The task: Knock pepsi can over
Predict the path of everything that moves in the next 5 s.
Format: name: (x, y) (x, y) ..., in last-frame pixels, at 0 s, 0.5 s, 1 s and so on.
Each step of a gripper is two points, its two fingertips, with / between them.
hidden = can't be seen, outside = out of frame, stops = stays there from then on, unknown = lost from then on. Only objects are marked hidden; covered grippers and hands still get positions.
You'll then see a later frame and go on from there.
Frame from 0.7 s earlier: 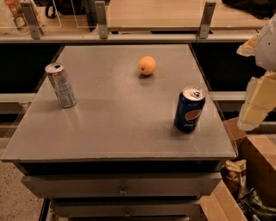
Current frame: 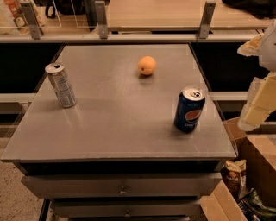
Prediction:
blue Pepsi can: (189, 110) (189, 110) (189, 110) (189, 110) (189, 110) (189, 110) (186, 105) (179, 95) (161, 88) (150, 88) (160, 93)
robot gripper: (241, 127)/(238, 52) (227, 130)/(228, 61) (213, 133)/(218, 70) (206, 134)/(207, 78) (201, 138)/(197, 86) (187, 130)/(185, 96) (179, 116)/(179, 93) (170, 105)/(170, 82) (152, 101)/(152, 78) (142, 103)/(141, 79) (155, 107)/(152, 84)

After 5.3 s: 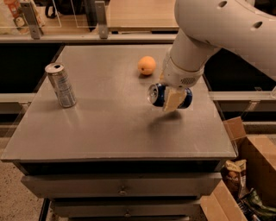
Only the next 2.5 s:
blue Pepsi can: (170, 96) (173, 99) (176, 102) (178, 105) (182, 115) (186, 124)
robot gripper: (166, 110)/(161, 88) (170, 114)/(164, 91) (174, 118)/(167, 94) (176, 121)/(169, 97) (184, 130)/(162, 92) (192, 138)/(157, 86)

